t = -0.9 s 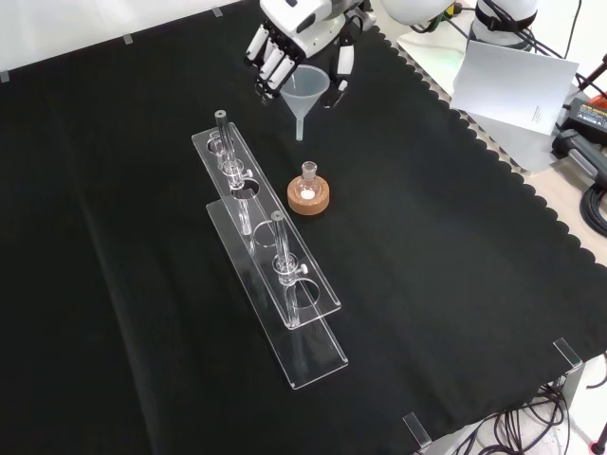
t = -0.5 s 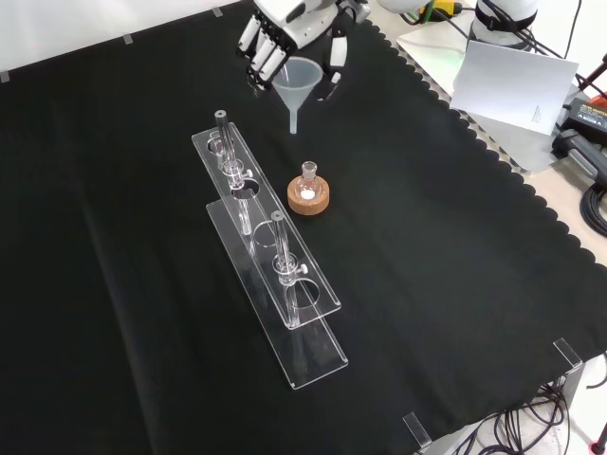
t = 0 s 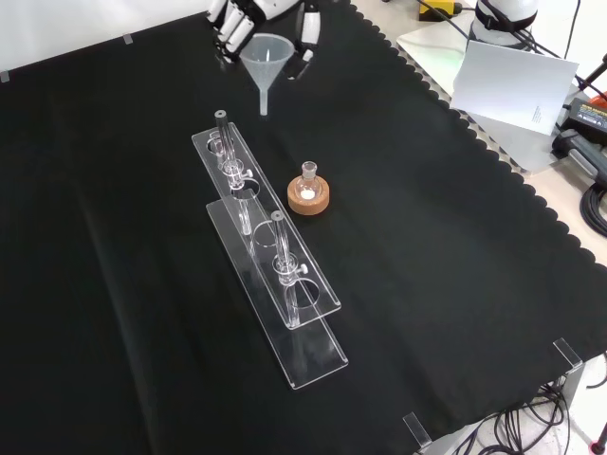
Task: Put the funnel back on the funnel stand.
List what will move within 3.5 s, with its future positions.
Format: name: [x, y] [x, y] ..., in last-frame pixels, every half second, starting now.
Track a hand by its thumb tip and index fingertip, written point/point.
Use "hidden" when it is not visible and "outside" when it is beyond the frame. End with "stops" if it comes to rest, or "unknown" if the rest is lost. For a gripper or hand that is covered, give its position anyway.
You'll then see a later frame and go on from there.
translucent plastic funnel: [266, 64] [239, 67] [217, 86] [209, 101] [206, 113] [206, 122] [211, 128] [215, 133]
white robot hand: [291, 78]/[226, 67] [264, 82]/[197, 71] [244, 100]/[177, 94] [235, 116]/[169, 111] [234, 126]/[166, 123] [236, 127]/[165, 125] [248, 100]/[171, 91] [259, 72]/[177, 58]

